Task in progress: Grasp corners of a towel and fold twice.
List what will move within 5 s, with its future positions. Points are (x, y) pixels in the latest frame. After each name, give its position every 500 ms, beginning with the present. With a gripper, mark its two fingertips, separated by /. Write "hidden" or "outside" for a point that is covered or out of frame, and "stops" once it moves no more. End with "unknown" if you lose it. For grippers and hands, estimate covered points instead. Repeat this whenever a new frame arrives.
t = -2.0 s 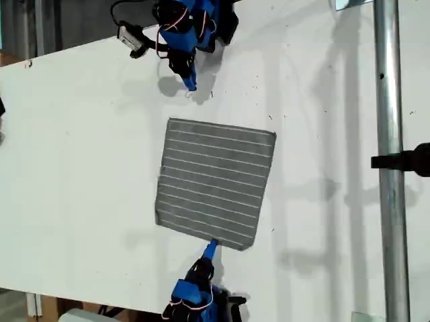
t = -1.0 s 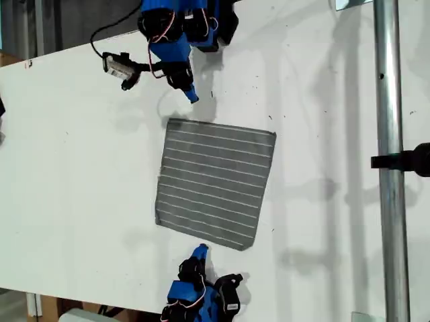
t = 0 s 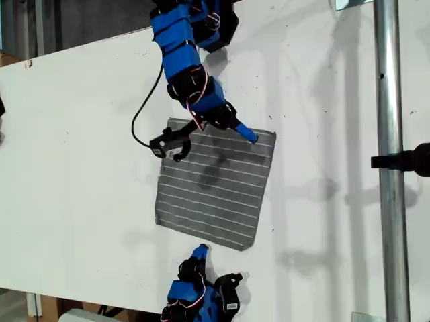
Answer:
robot's left gripper: (204, 243)/(204, 243) (204, 243)/(204, 243) (204, 243)/(204, 243) (203, 243)/(203, 243) (204, 252)/(204, 252) (229, 245)/(227, 247) (230, 239)/(215, 249) (241, 242)/(229, 254) (234, 240)/(234, 240) (229, 244)/(227, 246) (239, 244)/(222, 254)
robot's right gripper: (228, 124)/(247, 139) (246, 126)/(266, 142) (250, 129)/(263, 140) (247, 133)/(247, 133) (248, 136)/(249, 136) stops

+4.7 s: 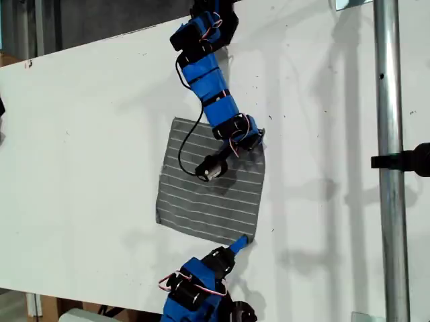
grey striped towel: (212, 180) (212, 180) (212, 180) (221, 183) (213, 182) (189, 179) (185, 177) (189, 179) (190, 180) (190, 180) (190, 184)
robot's left gripper: (233, 247)/(220, 256) (237, 242)/(222, 253) (240, 241)/(233, 250) (252, 242)/(252, 242) (219, 237)/(219, 237) (171, 224)/(171, 224) (170, 221)/(169, 221) (186, 228)/(184, 233) (176, 244)/(173, 249) (213, 237)/(212, 237) (216, 239)/(214, 240)
robot's right gripper: (249, 137)/(249, 137) (249, 137)/(249, 137) (249, 137)/(249, 137) (252, 137)/(252, 137) (232, 127)/(233, 128) (178, 115)/(178, 116) (178, 117)/(178, 117) (197, 114)/(199, 117) (189, 86)/(194, 108) (195, 87)/(192, 112) (193, 128)/(191, 150)

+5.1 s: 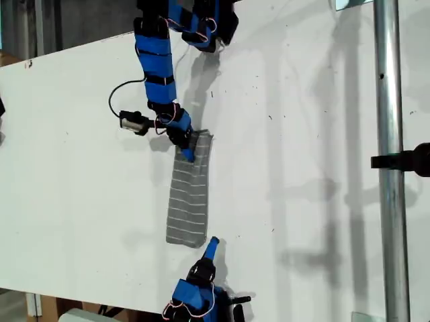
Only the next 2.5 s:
grey striped towel: (189, 189) (201, 133) (202, 140) (201, 146) (201, 150) (201, 150)
robot's right gripper: (192, 139)/(191, 152) (192, 71)/(192, 71) (188, 120)/(188, 120) (163, 135)/(161, 145) (168, 91)/(168, 91) (190, 85)/(190, 85)

